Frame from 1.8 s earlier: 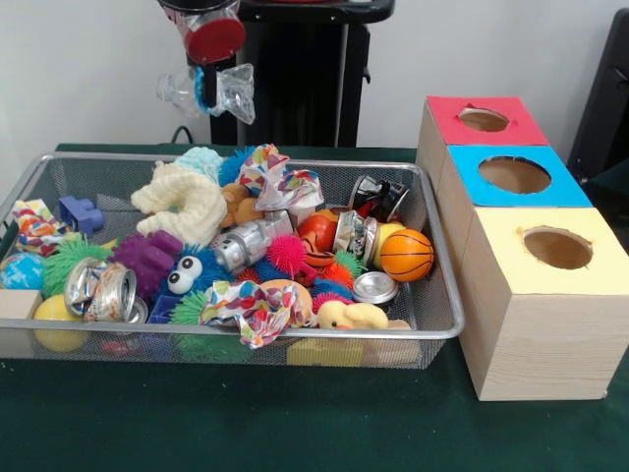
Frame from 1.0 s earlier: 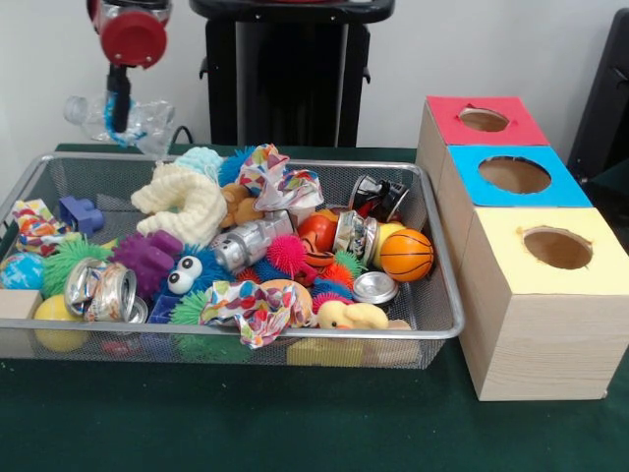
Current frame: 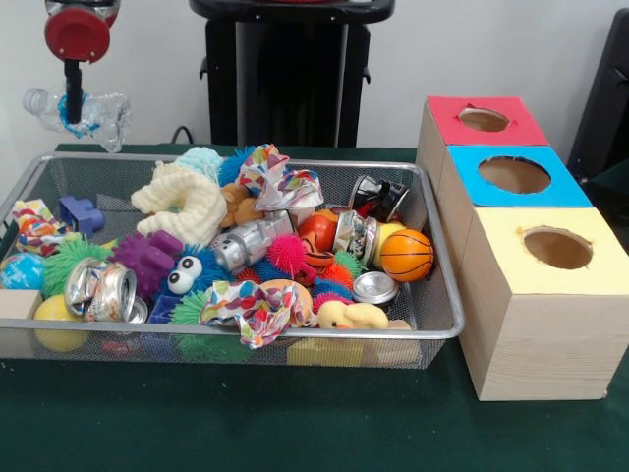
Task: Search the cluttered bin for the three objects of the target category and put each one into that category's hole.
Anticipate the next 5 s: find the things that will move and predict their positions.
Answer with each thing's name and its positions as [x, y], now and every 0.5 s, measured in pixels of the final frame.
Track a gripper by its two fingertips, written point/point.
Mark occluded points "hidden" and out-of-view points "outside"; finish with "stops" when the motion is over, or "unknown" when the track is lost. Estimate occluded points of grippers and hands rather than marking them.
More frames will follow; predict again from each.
crushed clear plastic bottle: [81, 116] [85, 116] [140, 120] [203, 121] [275, 125] [333, 133] [371, 138] [405, 135] [453, 138] [496, 151] [536, 157]
gripper: [67, 112]/[66, 100] [75, 113]/[73, 101] [130, 119]/[127, 108] [198, 120]/[194, 109] [268, 124]/[263, 113] [334, 134]/[329, 124] [362, 137]/[359, 127] [388, 132]/[386, 121] [448, 137]/[445, 127] [484, 148]/[482, 137] [517, 156]/[524, 145]

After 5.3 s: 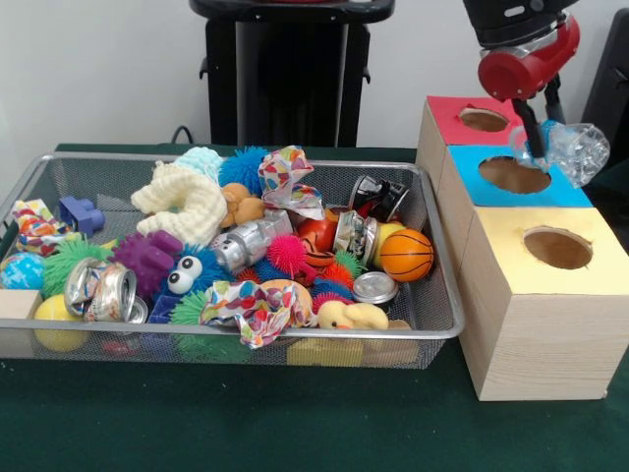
crushed clear plastic bottle: [562, 150] [565, 138] [538, 145] [536, 141] [556, 127] [555, 119] [517, 132] [510, 164] [544, 165] [570, 150] [548, 153]
gripper: [541, 147]/[551, 136] [545, 135]/[554, 123] [521, 144]/[528, 131] [518, 141]/[525, 128] [537, 131]/[543, 118] [542, 117]/[547, 105] [494, 135]/[502, 122] [480, 170]/[491, 157] [525, 167]/[534, 153] [549, 152]/[557, 139] [530, 155]/[538, 141]

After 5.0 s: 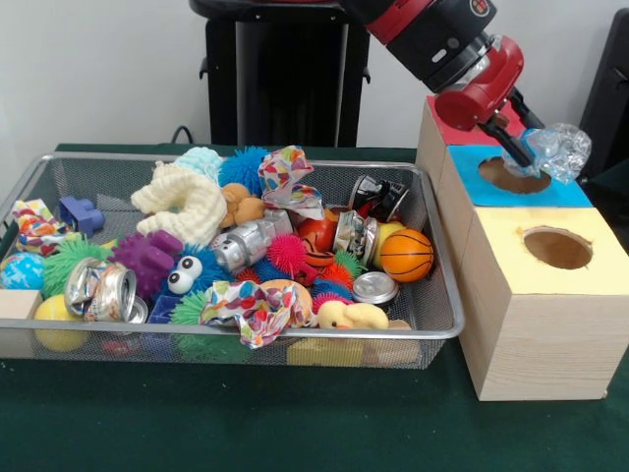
crushed clear plastic bottle: [548, 153] [545, 163] [540, 169] [524, 174] [523, 173] [514, 172] [512, 204] stops
gripper: [530, 155]/[538, 141] [522, 168]/[531, 155] [522, 171]/[531, 160] [502, 178]/[510, 166] [501, 178]/[510, 166] [499, 182]/[512, 165] [498, 181]/[512, 161] [515, 147]/[524, 127] [522, 86]/[522, 68] [488, 61]/[490, 41] [460, 38]/[463, 18]

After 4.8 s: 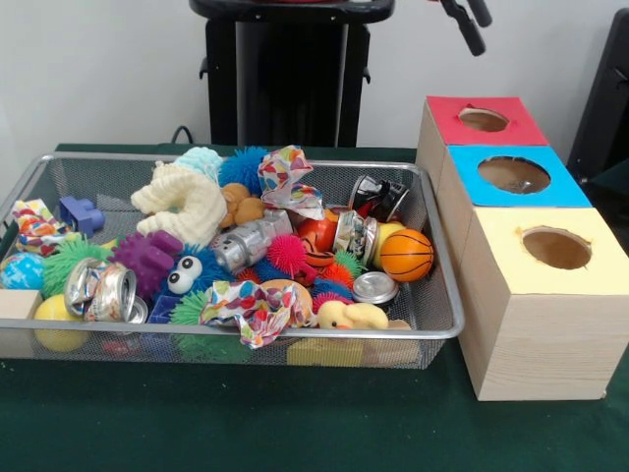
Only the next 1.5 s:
gripper: [475, 45]/[478, 24] [390, 36]/[392, 16] [128, 10]/outside outside

